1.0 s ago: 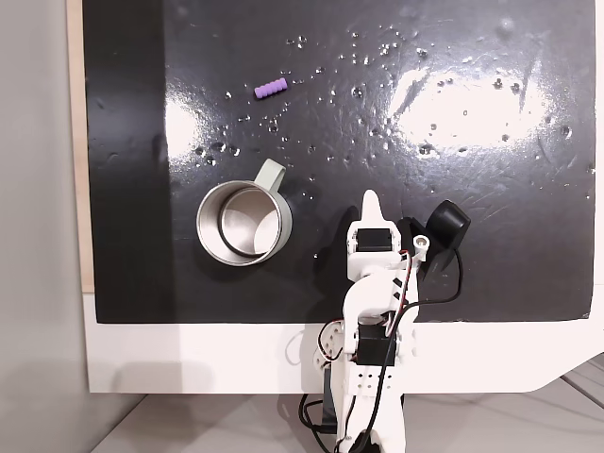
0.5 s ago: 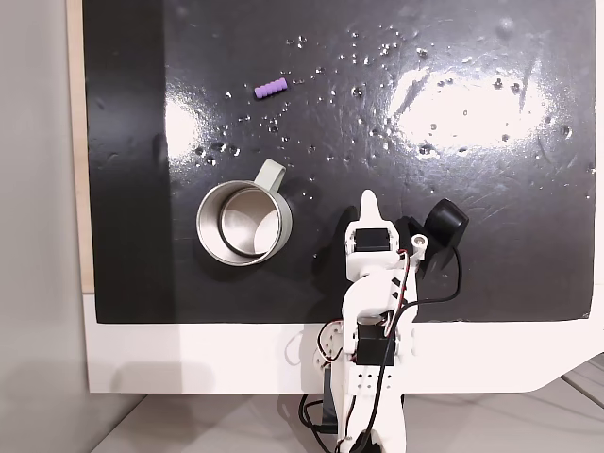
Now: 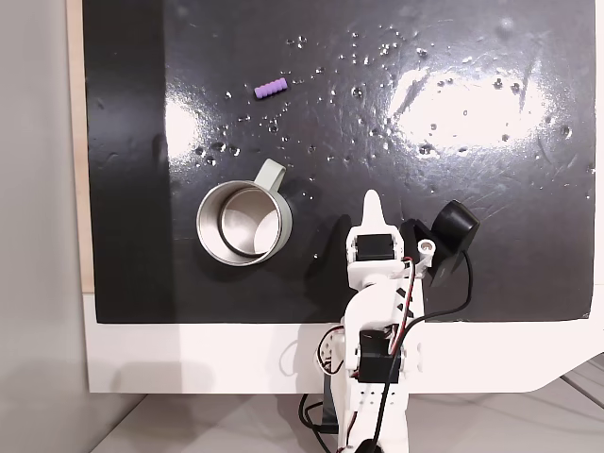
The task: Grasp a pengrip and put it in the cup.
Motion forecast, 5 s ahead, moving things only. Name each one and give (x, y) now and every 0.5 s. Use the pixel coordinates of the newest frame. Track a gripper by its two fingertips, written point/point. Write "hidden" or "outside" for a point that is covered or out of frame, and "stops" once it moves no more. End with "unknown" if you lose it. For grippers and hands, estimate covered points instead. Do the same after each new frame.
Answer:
gripper: (376, 194)/(376, 194) (363, 158)/(363, 158) (338, 105)/(338, 105) (306, 66)/(306, 66) (290, 71)/(290, 71) (286, 63)/(275, 35) (256, 83)/(245, 55) (250, 109)/(240, 77) (278, 111)/(273, 79) (278, 112)/(272, 85) (277, 112)/(277, 110)

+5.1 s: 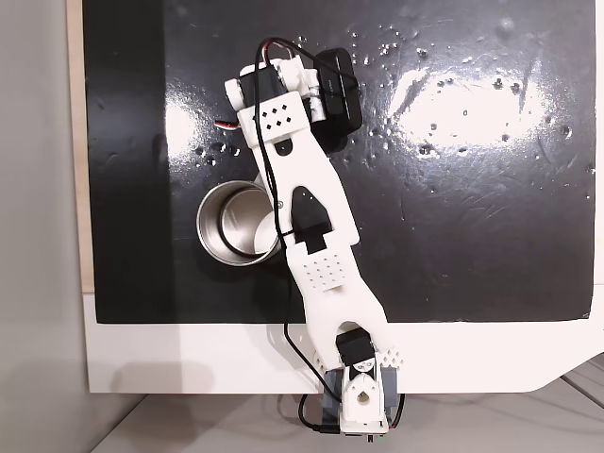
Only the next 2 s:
gripper: (277, 112)/(277, 111) (273, 101)/(272, 101) (242, 108)/(241, 107) (220, 176)/(220, 175) (235, 217)/(234, 217)

